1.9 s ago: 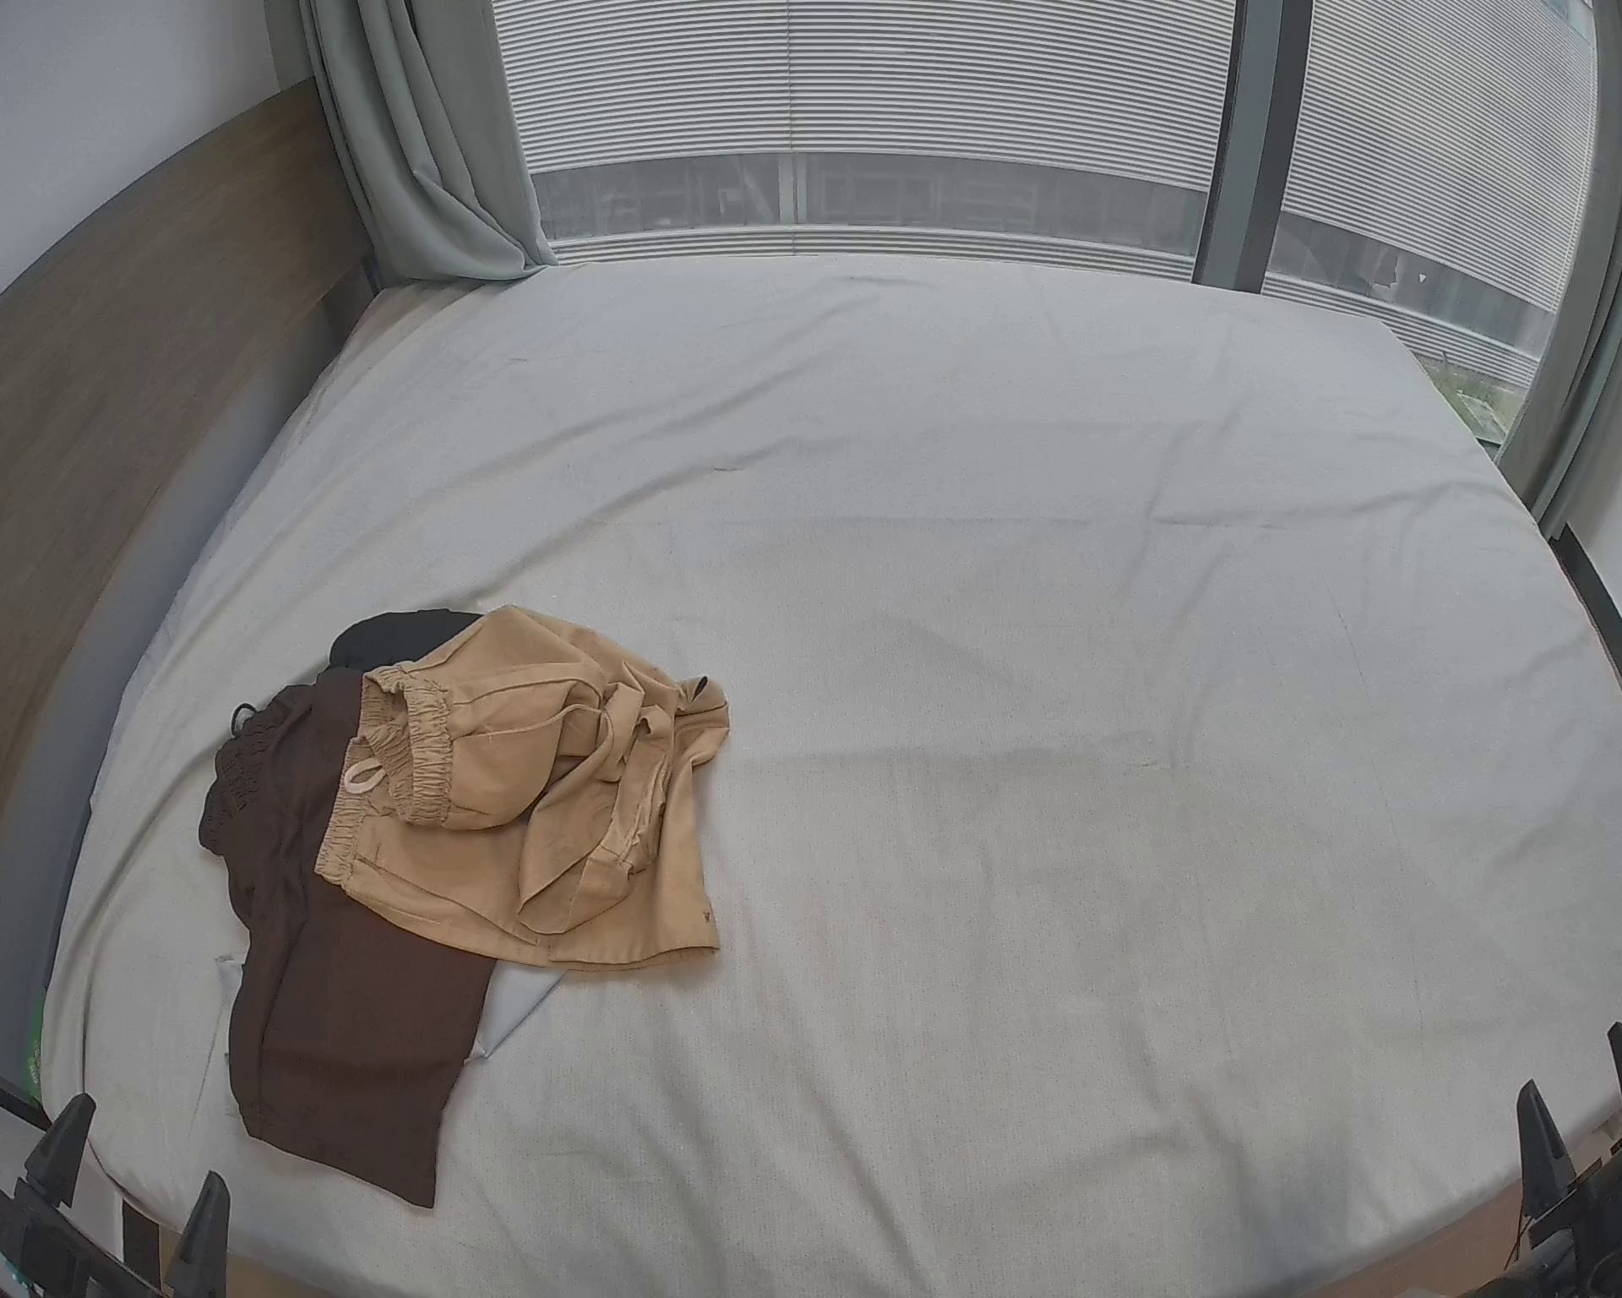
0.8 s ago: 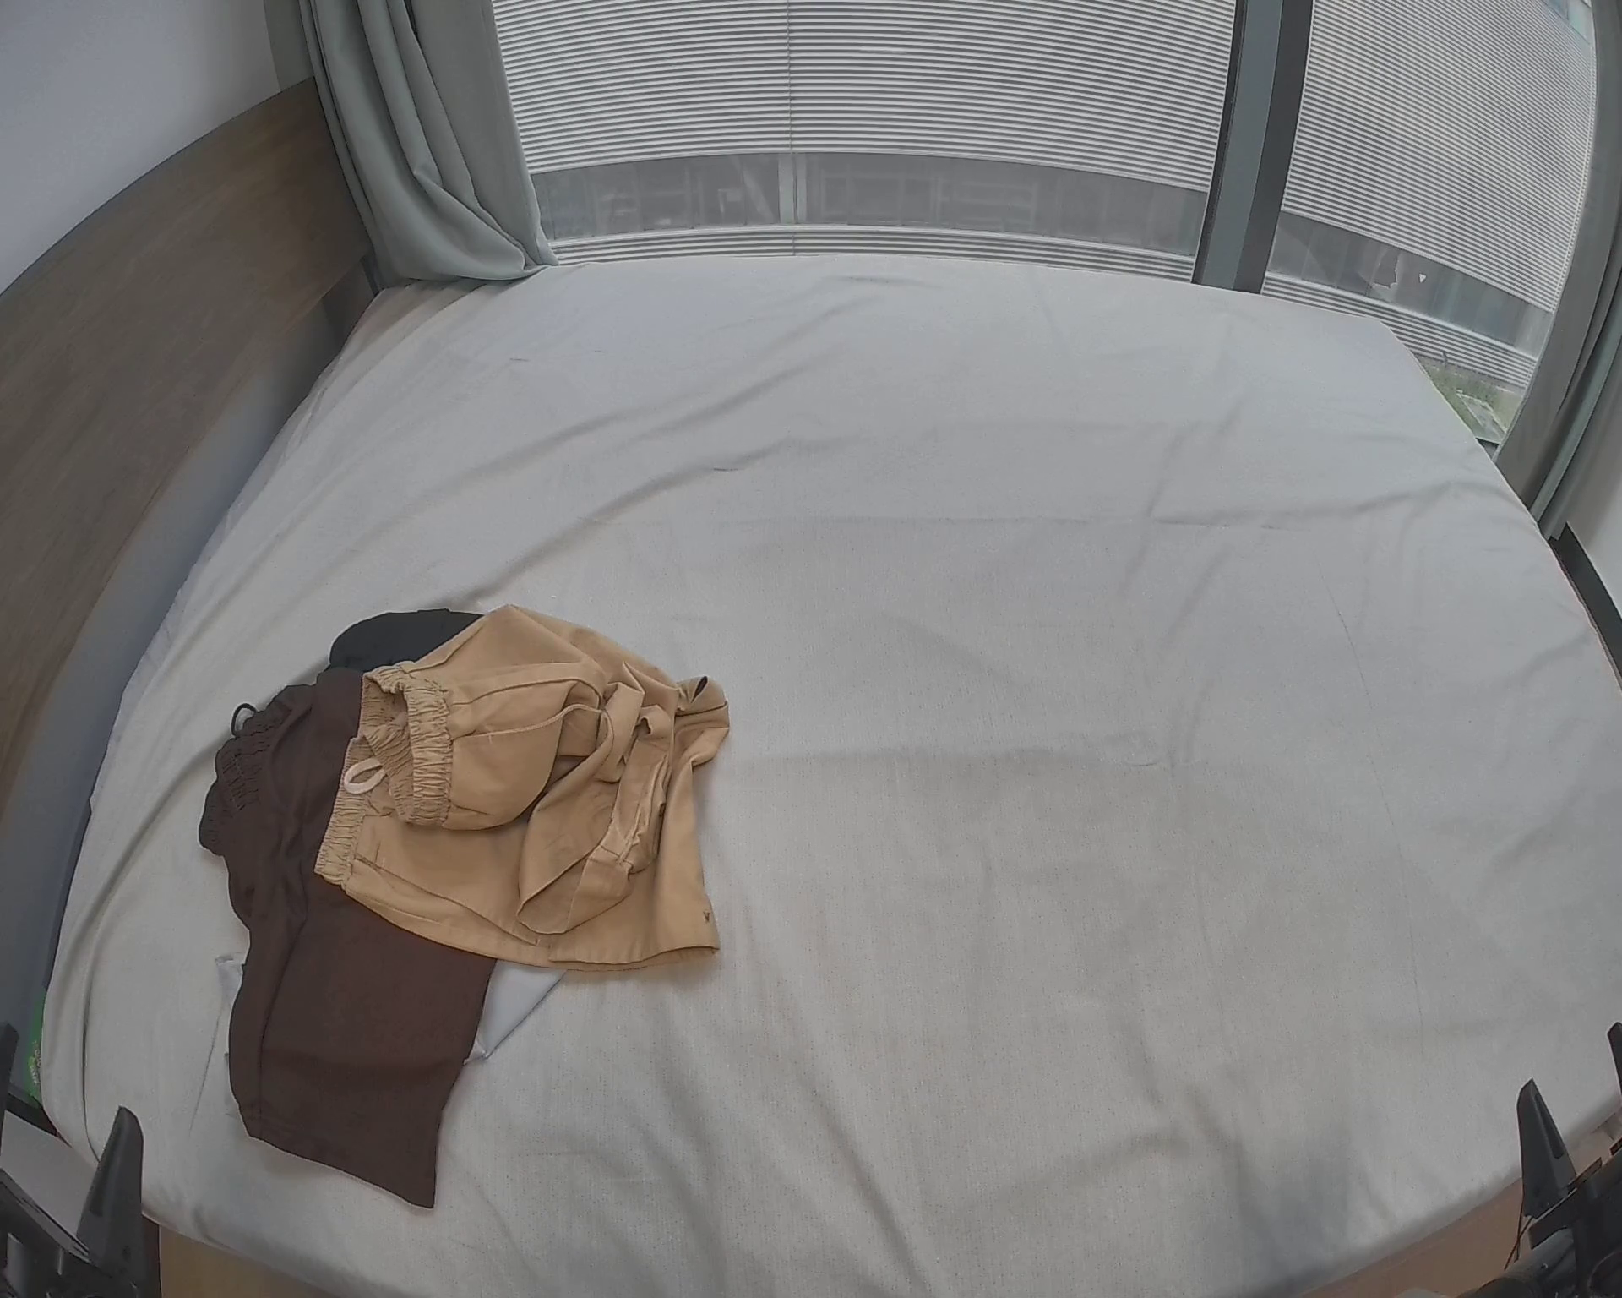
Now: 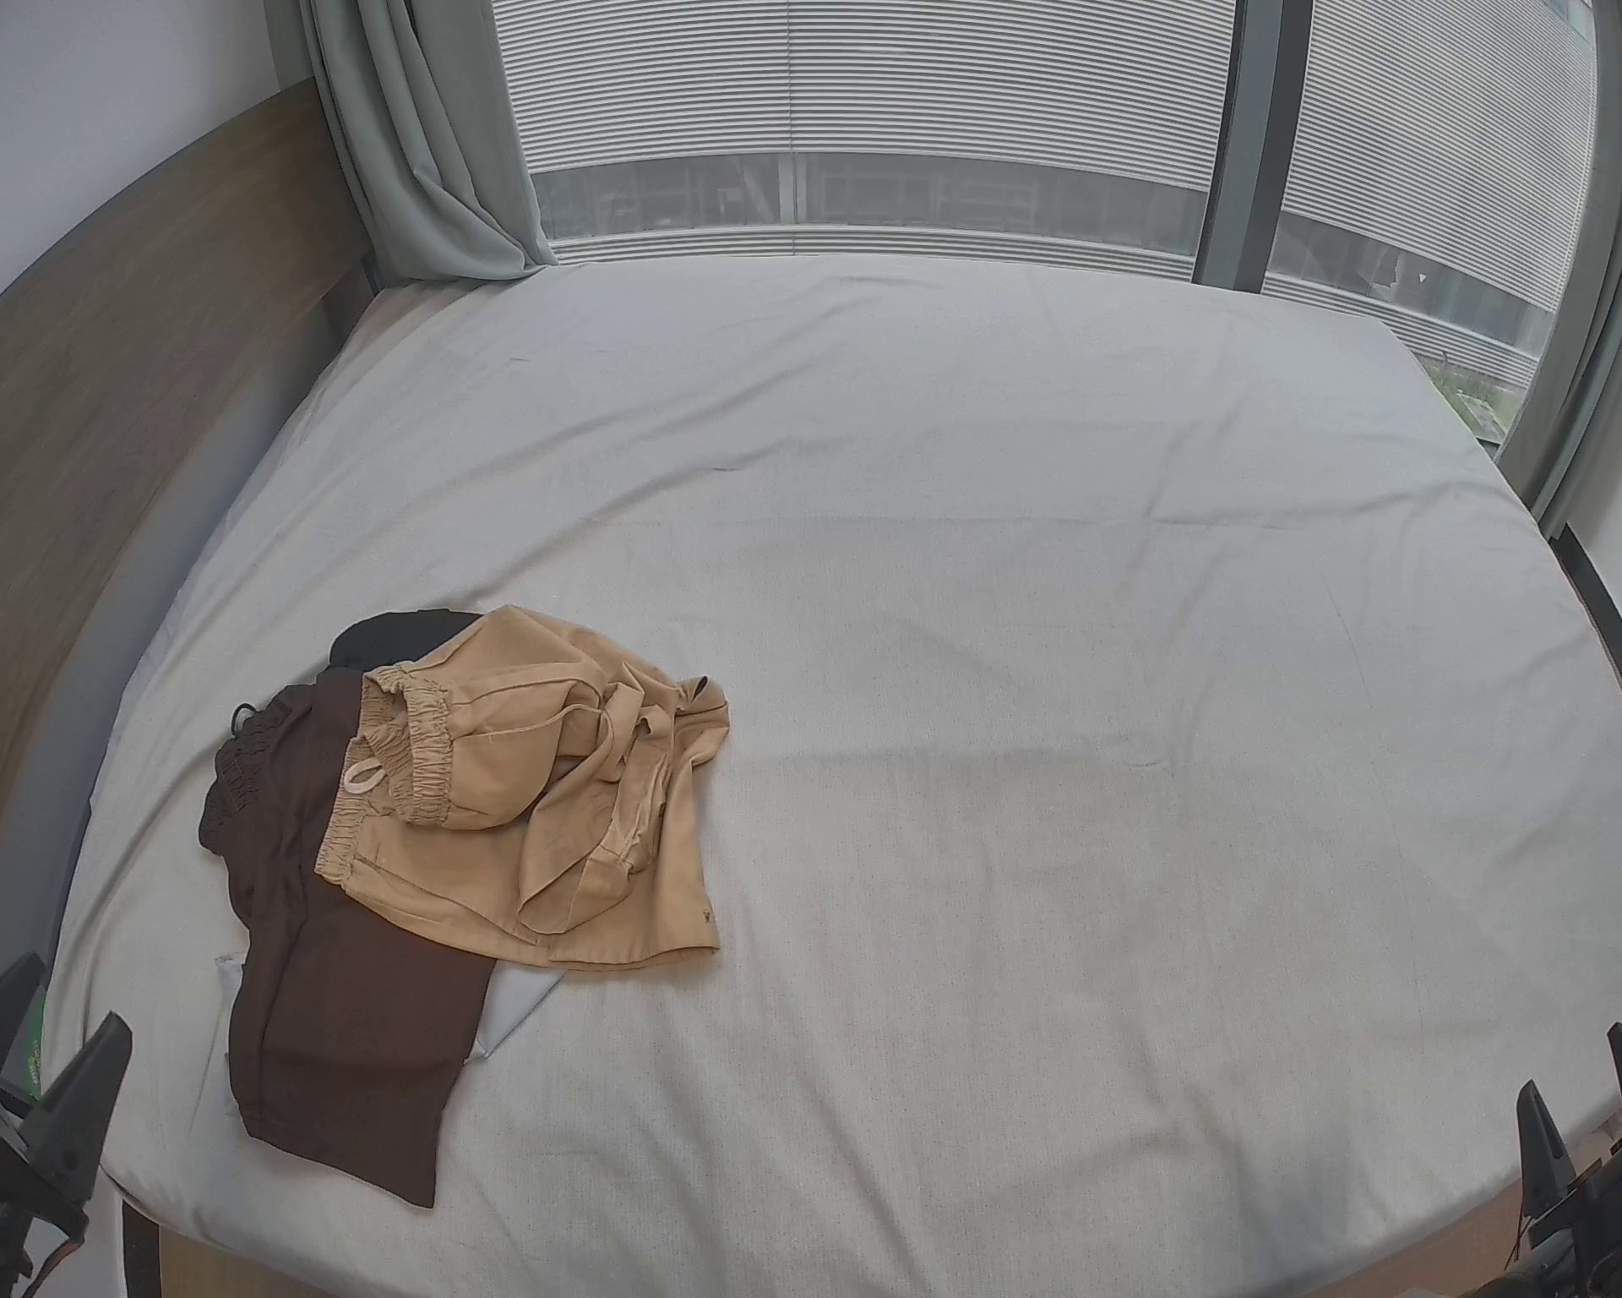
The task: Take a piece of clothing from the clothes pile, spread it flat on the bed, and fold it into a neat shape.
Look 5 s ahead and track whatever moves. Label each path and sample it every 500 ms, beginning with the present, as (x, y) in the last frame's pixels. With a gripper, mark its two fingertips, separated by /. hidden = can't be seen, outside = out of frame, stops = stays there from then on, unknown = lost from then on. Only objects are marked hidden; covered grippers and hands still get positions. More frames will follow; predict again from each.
robot's left gripper: (42, 961)/(120, 1023) (108, 886)/(171, 925) (182, 835)/(242, 852) (232, 778)/(304, 772) (281, 734)/(355, 714) (326, 729)/(403, 705) (354, 749)/(430, 724) (383, 745)/(458, 720) (425, 741)/(495, 705) (450, 731)/(521, 699) (479, 726)/(499, 717)

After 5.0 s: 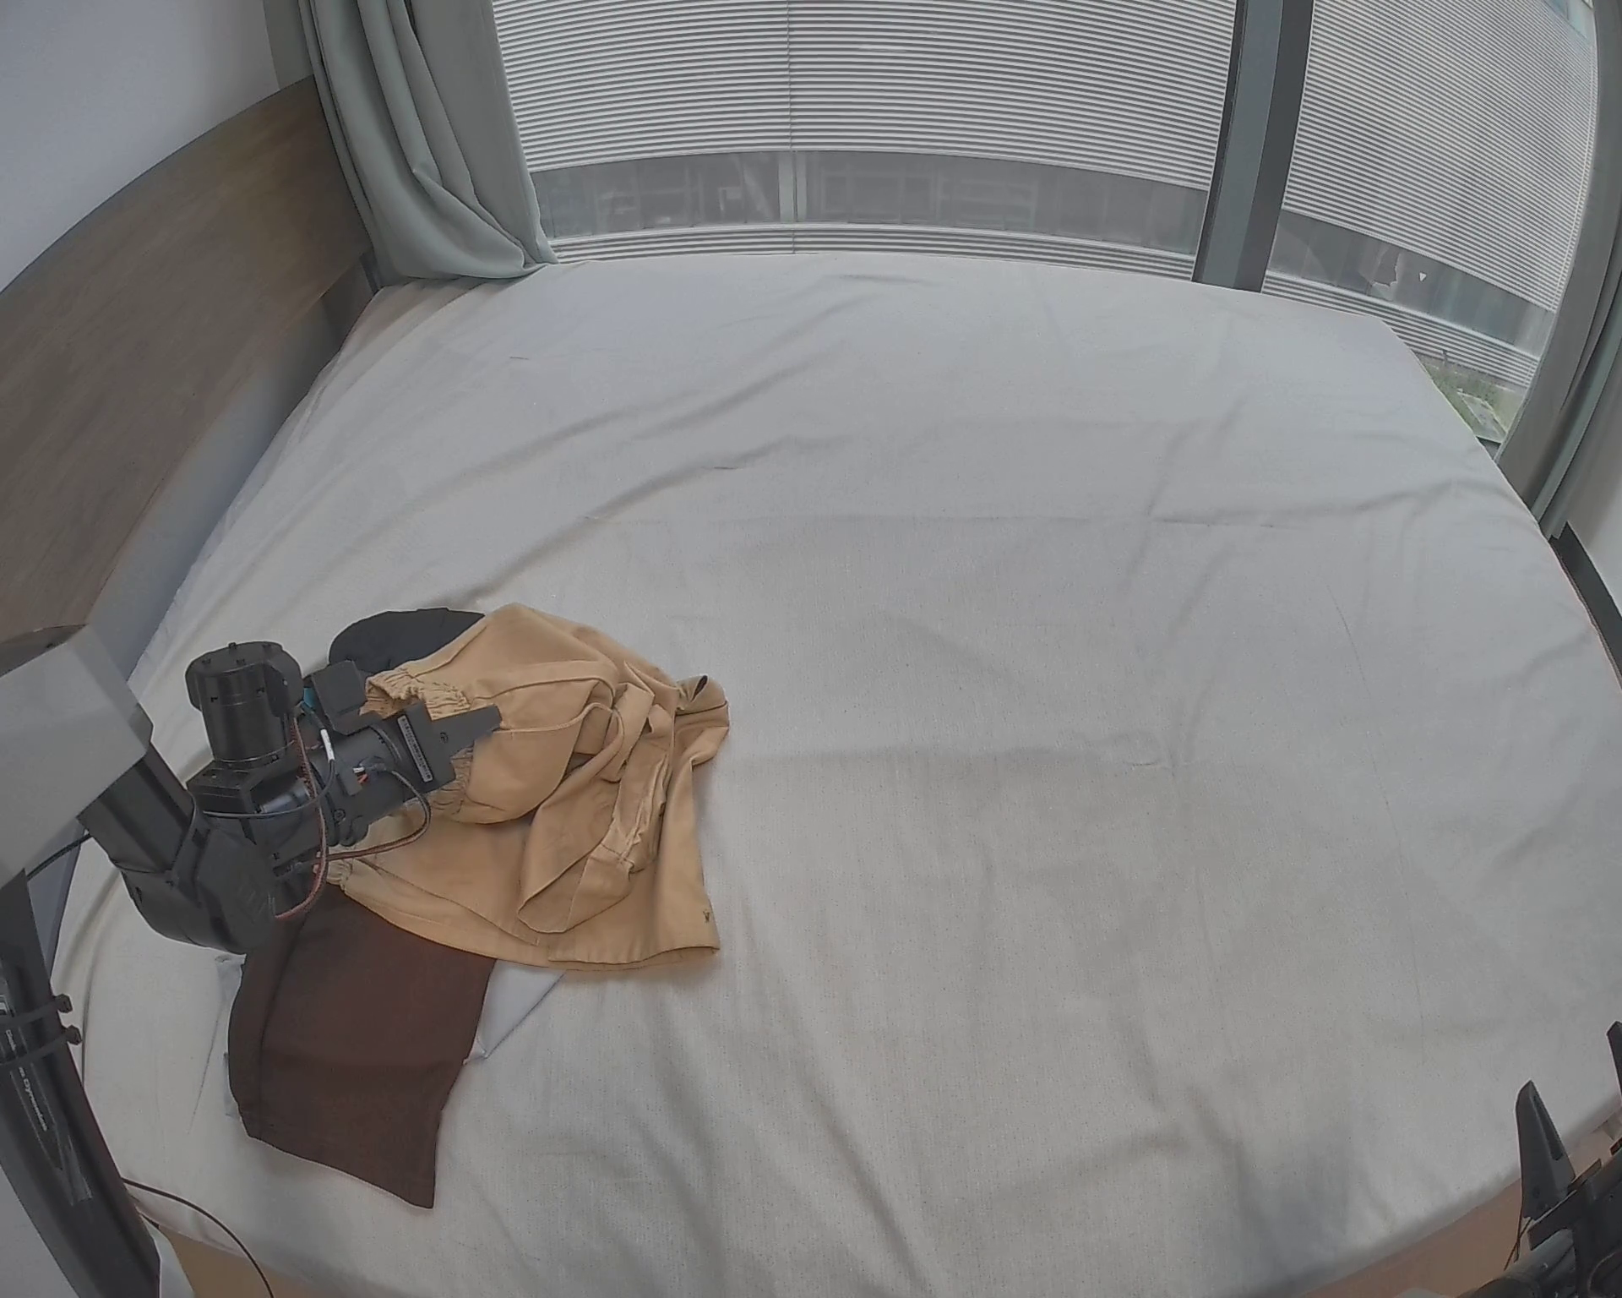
tan drawstring shorts: (535, 793) (535, 793) (535, 788) (540, 778) (545, 767) (562, 759) (599, 755) (635, 754) (722, 766) (936, 723) (1098, 694)
robot's left gripper: (479, 726)/(499, 717) (478, 714)/(482, 712) (483, 673)/(487, 671) (474, 650)/(478, 648) (452, 617)/(456, 614) (486, 565)/(491, 561) (552, 549)/(557, 544) (582, 507)/(587, 500) (780, 552)/(786, 545) (1091, 312)/(1097, 300) (947, 256)/(950, 243)

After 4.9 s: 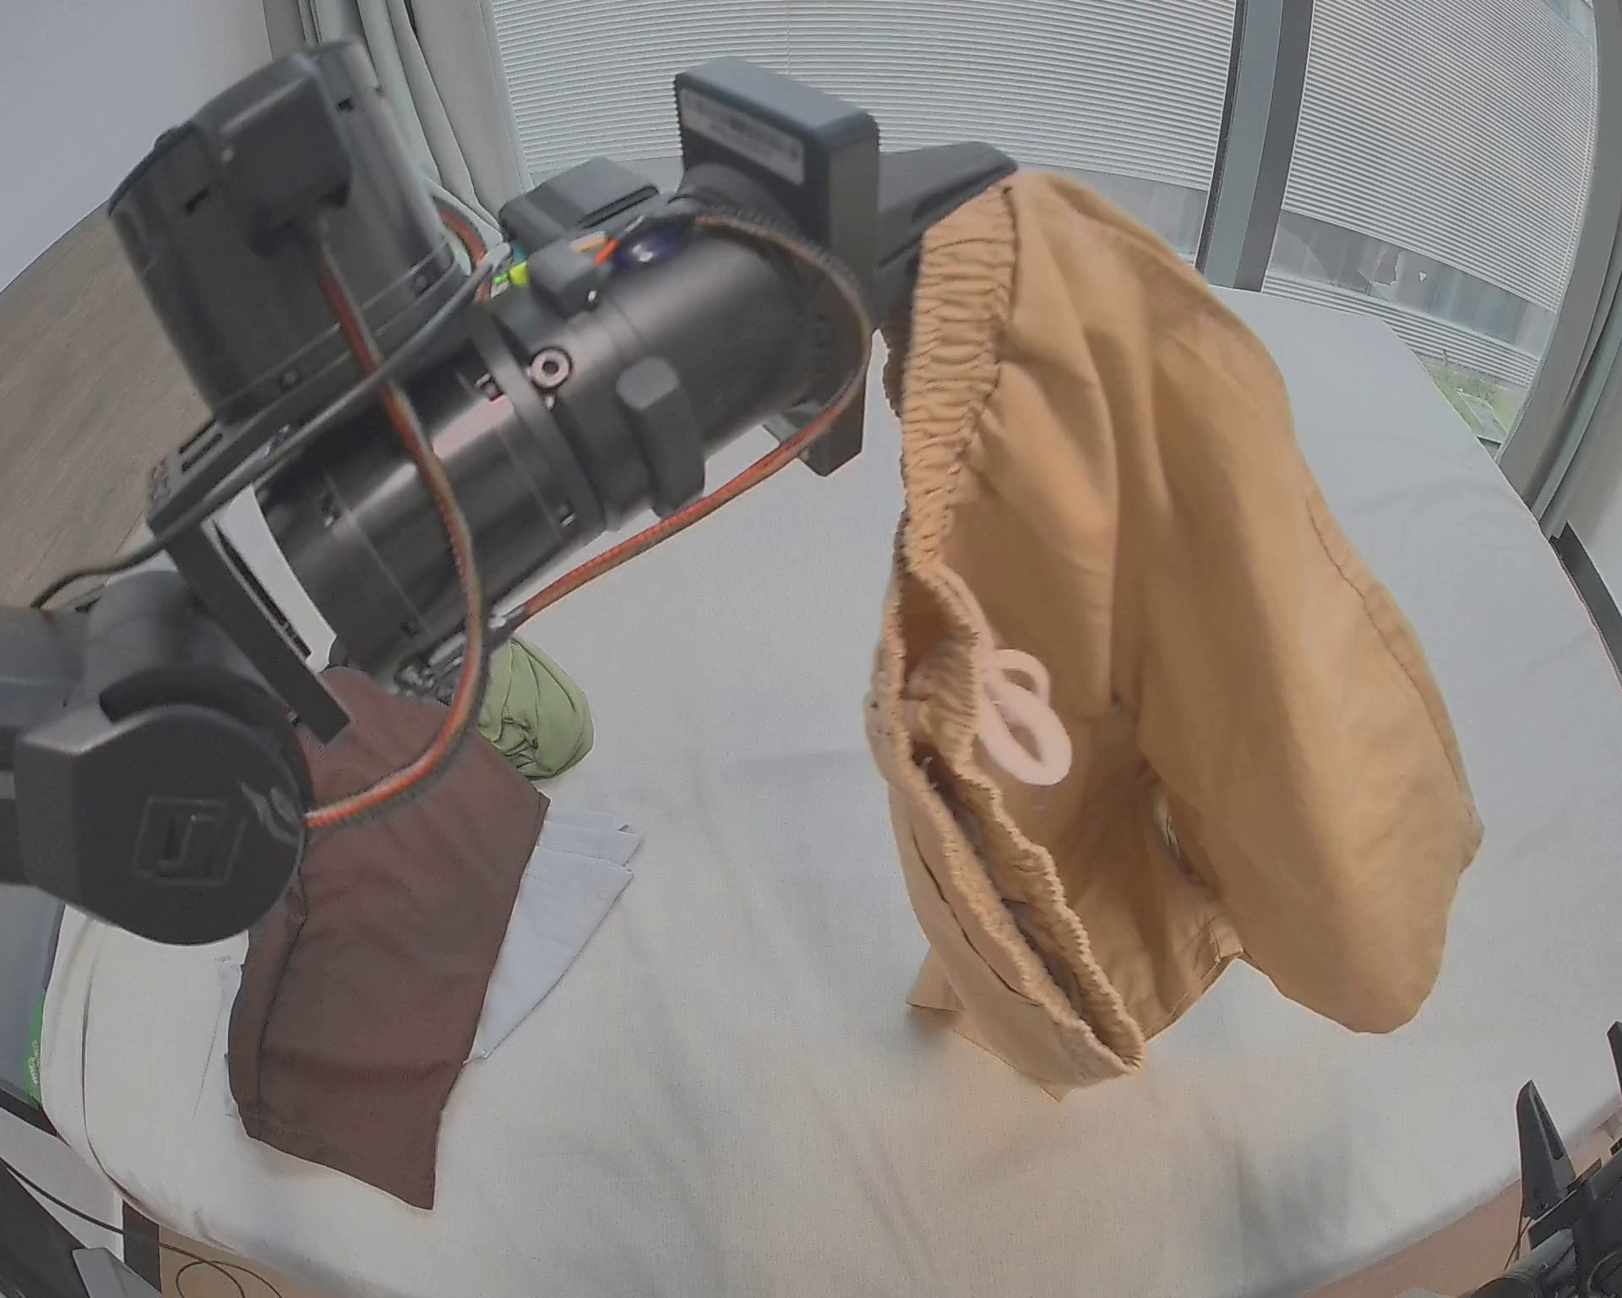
tan drawstring shorts: (1156, 657) (867, 844) (849, 855) (836, 866) (829, 871) (825, 871) stops
robot's left gripper: (990, 184)/(992, 170) (830, 597)/(835, 589) (736, 693)/(740, 690) (657, 716)/(662, 715) (622, 730)/(626, 729) (600, 729)/(605, 728) (587, 735)/(592, 734) (560, 730)/(564, 729) stops
robot's right gripper: (1529, 1084)/(1613, 1026) (1529, 1084)/(1613, 1026) (1529, 1084)/(1613, 1026) (1529, 1084)/(1613, 1026) (1529, 1084)/(1613, 1026) (1529, 1084)/(1614, 1026) (1529, 1084)/(1613, 1026) (1538, 1076)/outside (1590, 1018)/outside (1585, 929)/outside (1536, 851)/(1583, 803)

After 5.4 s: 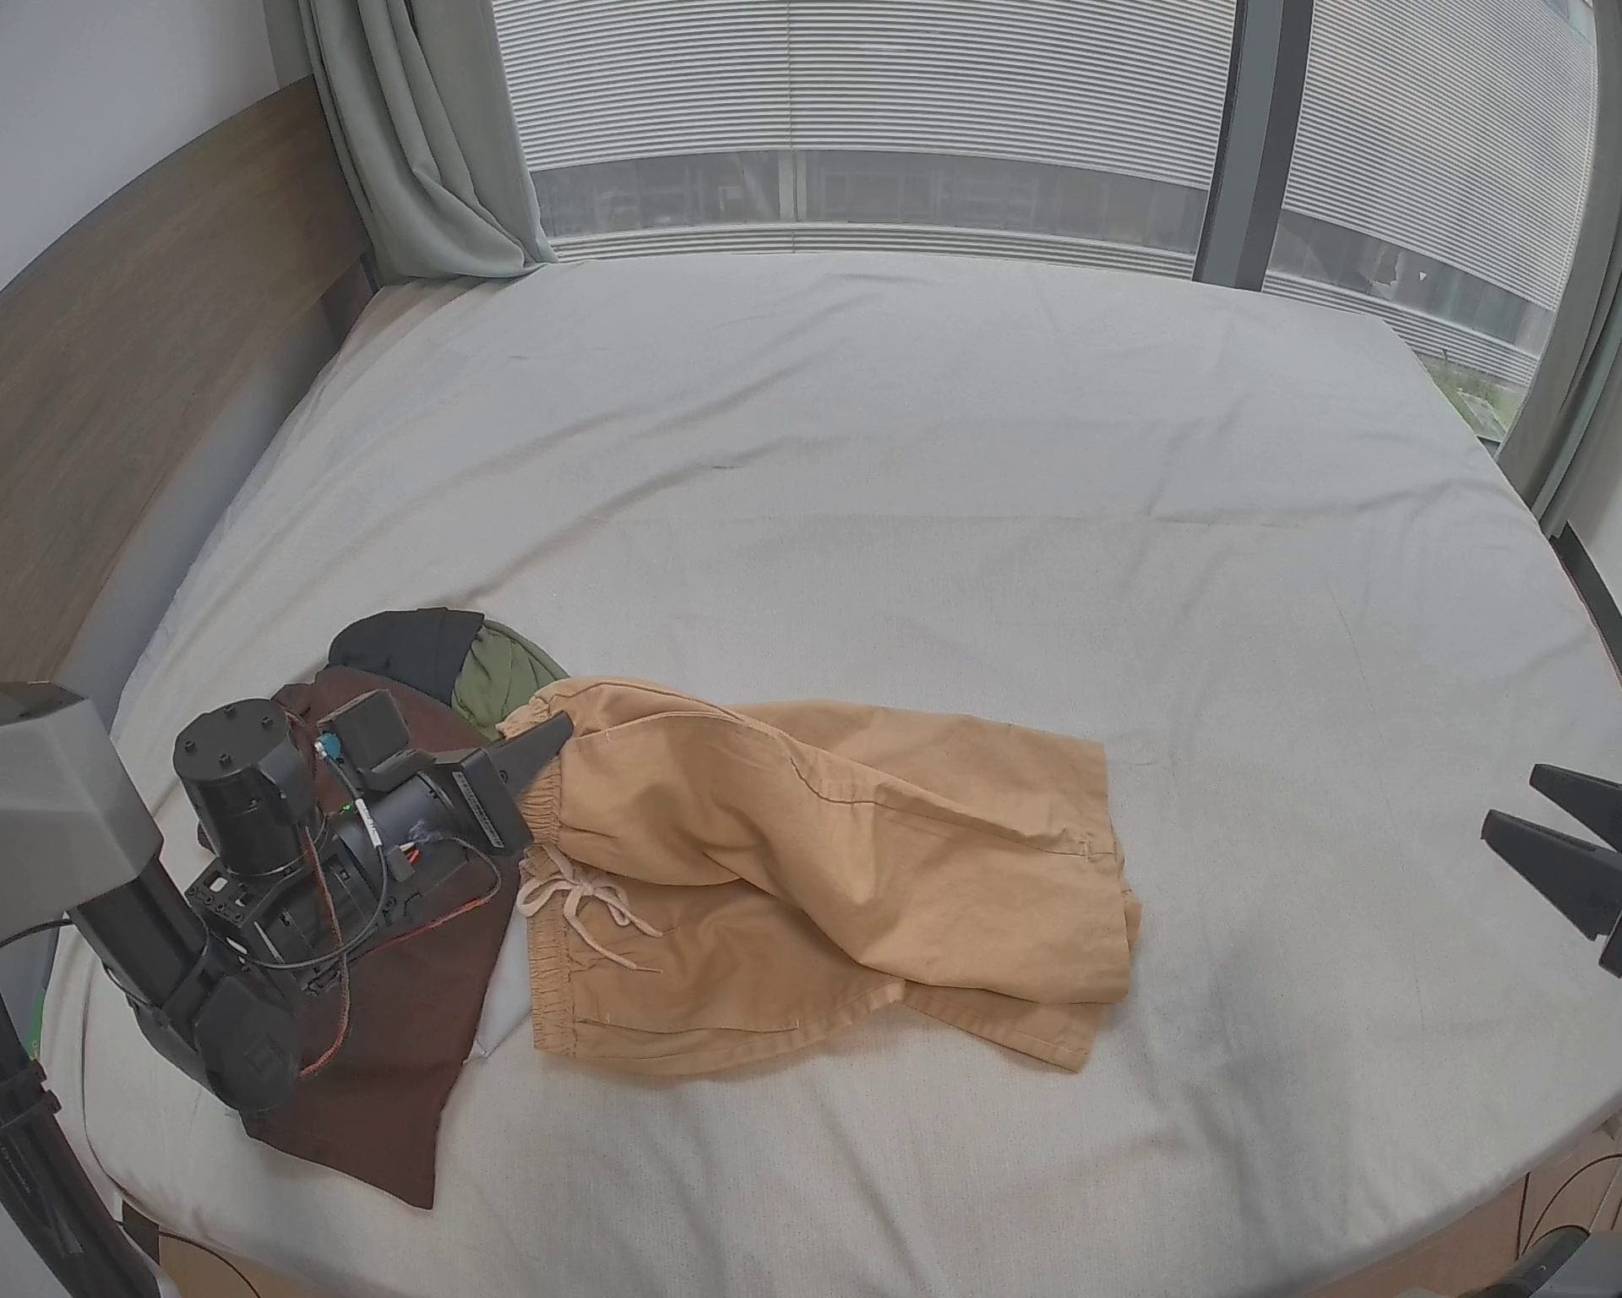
robot's left gripper: (562, 727)/(567, 727) (568, 729)/(573, 728) (558, 727)/(563, 727) (550, 728)/(555, 727) (542, 729)/(546, 729) stops
robot's right gripper: (1492, 814)/(1537, 768) (1397, 780)/(1445, 739) (1268, 684)/(1325, 699) (1168, 717)/(1236, 740) (1134, 721)/(1203, 743) (1103, 742)/(1172, 771) (1082, 782)/(1153, 810) (1060, 815)/(1131, 845) (1031, 828)/(1101, 859) (1016, 811)/(1082, 847) (1053, 832)/(1057, 834)

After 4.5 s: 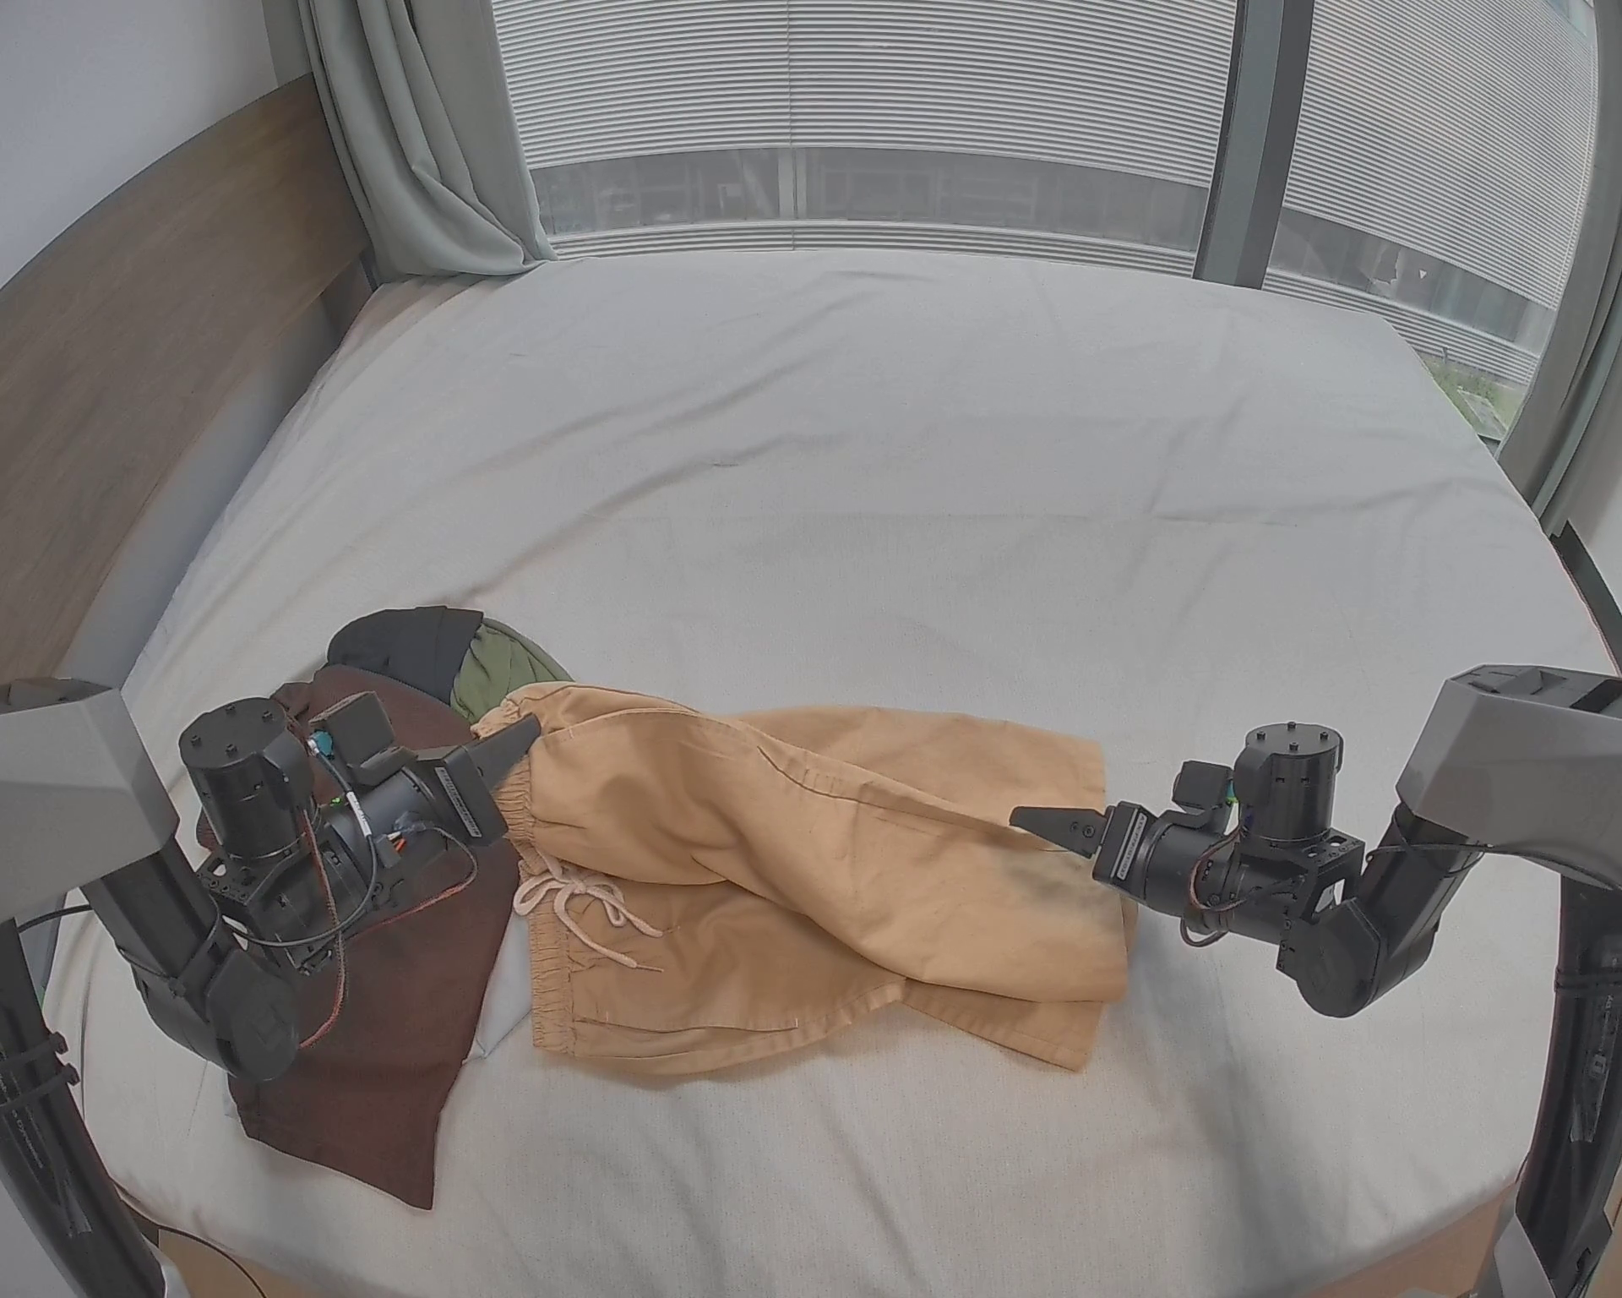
tan drawstring shorts: (806, 872) (806, 871) (806, 870) (806, 870) (806, 870) (808, 868) (812, 858) (814, 842) (816, 825) (819, 810) (826, 798)
robot's left gripper: (532, 728)/(536, 728) (531, 726)/(536, 725) (530, 717)/(535, 716) (531, 716)/(536, 715) (531, 714)/(536, 713) (538, 706)/(543, 705) (555, 697)/(560, 697) (541, 645)/(546, 646) (532, 610)/(536, 610) (518, 597)/(522, 598) (513, 599)/(517, 600)
robot's right gripper: (1016, 811)/(1082, 847) (1053, 832)/(1057, 834) (1081, 818)/(1084, 819) (1047, 816)/(1087, 837) (1018, 813)/(1068, 835) (1043, 796)/(1045, 798) (1049, 754)/(1051, 755) (1073, 687)/(1075, 688) (1093, 641)/(1095, 642) (1111, 604)/(1113, 605) (1144, 566)/(1146, 568)

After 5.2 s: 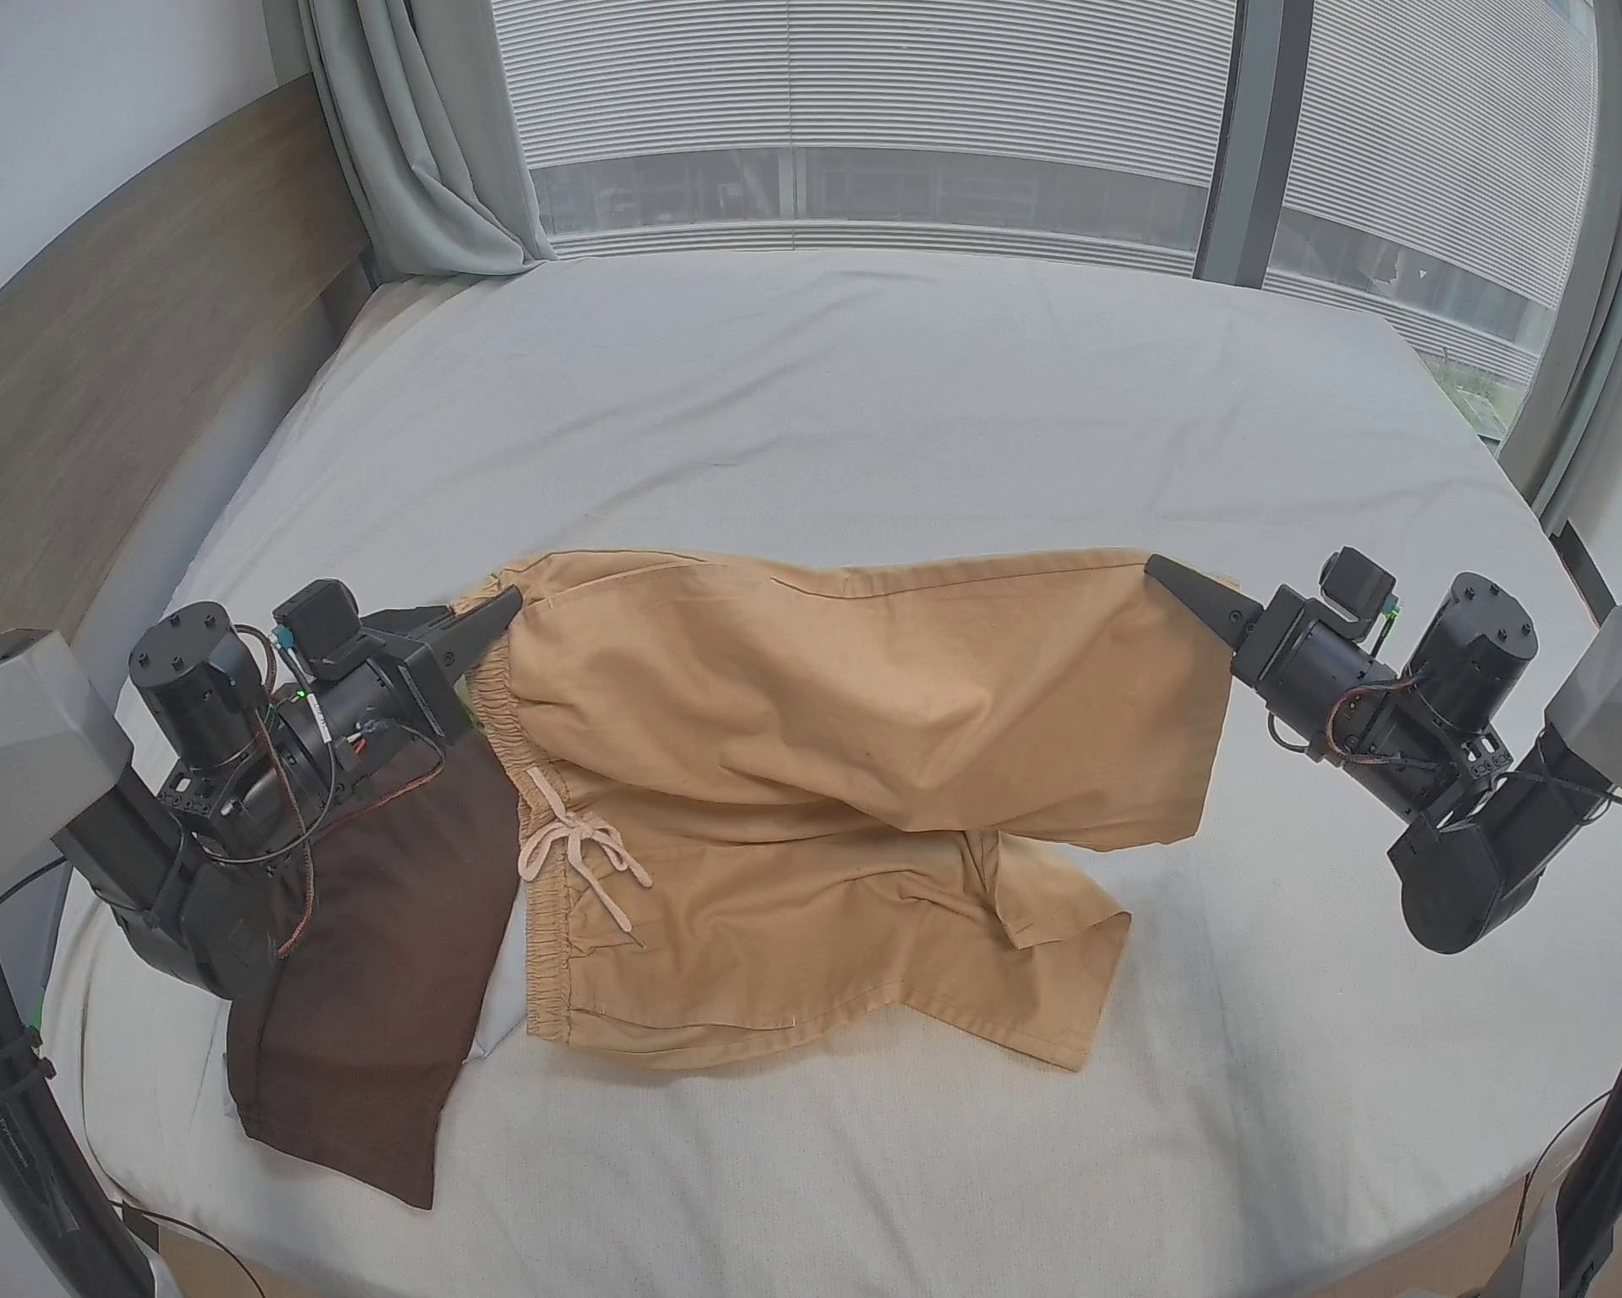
tan drawstring shorts: (829, 793) (831, 785) (831, 783) (831, 783) (831, 783) (831, 778) (833, 770) (833, 764) (832, 761) (823, 772) (812, 787)
robot's left gripper: (512, 600)/(517, 601) (500, 602)/(505, 602) (492, 604)/(496, 604) (492, 604)/(496, 605) (491, 600)/(496, 601) (494, 599)/(498, 600) (518, 570)/(522, 570) (535, 556)/(540, 555) (545, 554)/(549, 554) (546, 553)/(553, 552) (534, 574)/(601, 556)
robot's right gripper: (1154, 558)/(1156, 560) (1175, 545)/(1177, 547) (1186, 545)/(1187, 547) (1182, 548)/(1184, 550) (1181, 542)/(1182, 544) (1180, 534)/(1182, 535) (1165, 517)/(1167, 519) (1133, 512)/(1134, 513) (1106, 500)/(1108, 502) (1096, 484)/(1098, 485) (1070, 504)/(1114, 532)

